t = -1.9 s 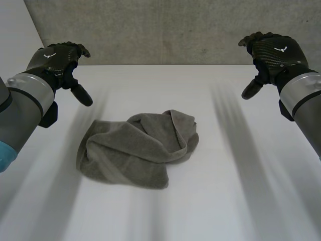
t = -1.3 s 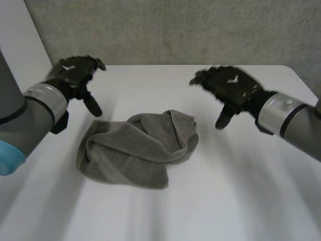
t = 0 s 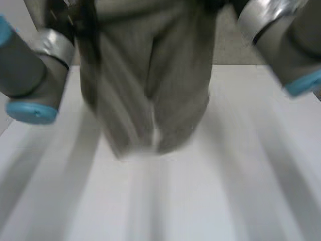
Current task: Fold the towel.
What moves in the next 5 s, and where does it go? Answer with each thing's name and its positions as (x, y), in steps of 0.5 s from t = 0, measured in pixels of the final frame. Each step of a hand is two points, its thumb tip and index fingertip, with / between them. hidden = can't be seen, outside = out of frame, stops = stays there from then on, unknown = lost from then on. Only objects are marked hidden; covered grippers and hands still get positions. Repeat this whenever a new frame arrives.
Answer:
gray towel: (148, 70) (142, 134) (139, 138) (139, 143) (139, 143) (138, 140) (140, 135) (145, 129) (152, 128) (142, 41) (150, 109)
left robot hand: (97, 45)/(92, 13) (91, 149)/(96, 129) (93, 157)/(98, 142) (93, 162)/(99, 146) (93, 162)/(100, 145) (93, 162)/(99, 145) (89, 155)/(95, 138) (79, 140)/(86, 123) (83, 117)/(90, 102) (65, 50)/(68, 32) (80, 119)/(85, 103)
right robot hand: (213, 8)/(208, 0) (192, 156)/(180, 146) (205, 164)/(191, 153) (216, 160)/(176, 130) (173, 170)/(162, 163) (204, 165)/(193, 155) (225, 152)/(213, 140) (233, 129)/(220, 115) (229, 100)/(219, 89) (229, 48)/(220, 34) (223, 121)/(214, 109)

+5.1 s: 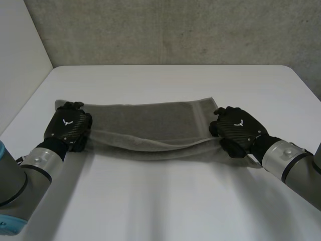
gray towel: (153, 130) (154, 134) (153, 134) (150, 134) (146, 133) (142, 132) (140, 132) (140, 133) stops
left robot hand: (85, 140)/(90, 124) (69, 175)/(85, 134) (76, 173)/(92, 138) (65, 162)/(79, 132) (42, 144)/(52, 120) (18, 127)/(25, 108) (18, 121)/(23, 101) (33, 124)/(36, 98) (48, 126)/(49, 95) (54, 131)/(55, 96) (55, 138)/(55, 99)
right robot hand: (221, 142)/(212, 131) (231, 136)/(223, 125) (229, 140)/(221, 128) (229, 142)/(220, 130) (231, 143)/(221, 131) (233, 144)/(222, 132) (228, 138)/(216, 124) (218, 127)/(206, 112) (209, 116)/(197, 99) (211, 119)/(201, 103) (223, 132)/(214, 118)

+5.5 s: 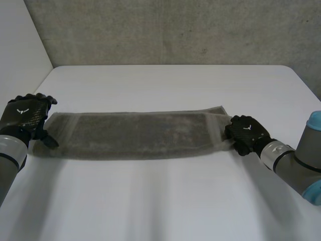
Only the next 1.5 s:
gray towel: (136, 135) (207, 141) (166, 145) (166, 146)
left robot hand: (56, 146)/(56, 103) (55, 147)/(55, 102) (55, 148)/(55, 103) (113, 137)/(122, 90)
right robot hand: (234, 145)/(227, 134) (320, 105)/(314, 92) (127, 134)/(115, 120) (201, 156)/(178, 123)

